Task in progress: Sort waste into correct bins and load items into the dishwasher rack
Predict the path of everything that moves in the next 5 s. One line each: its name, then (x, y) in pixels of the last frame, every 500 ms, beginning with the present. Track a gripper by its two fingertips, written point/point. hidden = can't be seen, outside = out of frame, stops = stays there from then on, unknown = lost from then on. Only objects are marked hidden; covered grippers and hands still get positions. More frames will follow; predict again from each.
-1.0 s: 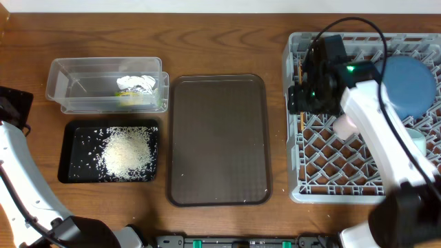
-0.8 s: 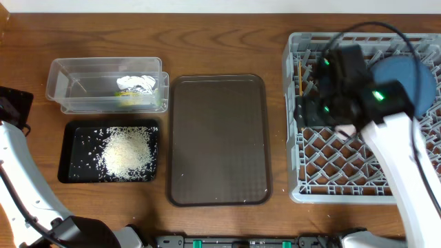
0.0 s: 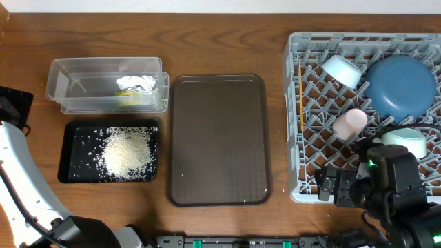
robot's left gripper: (3, 142)/(15, 105) (3, 142)/(15, 105) (3, 142)/(15, 105) (3, 142)/(15, 105) (3, 142)/(15, 105) (3, 142)/(15, 105) (3, 142)/(15, 105) outside/(11, 103) (14, 163)/(33, 122) (92, 137)/(124, 115) (121, 136)/(153, 130)
robot's right gripper: (316, 174)/(356, 178) (316, 173)/(355, 176) (324, 159)/(361, 159) (317, 141)/(352, 138) (322, 140)/(357, 140) stops

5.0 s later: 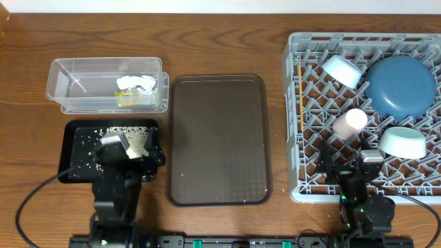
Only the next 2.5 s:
robot's left gripper: (121, 136)/(153, 130) (117, 140)/(149, 134) (114, 145)/(146, 137) stops

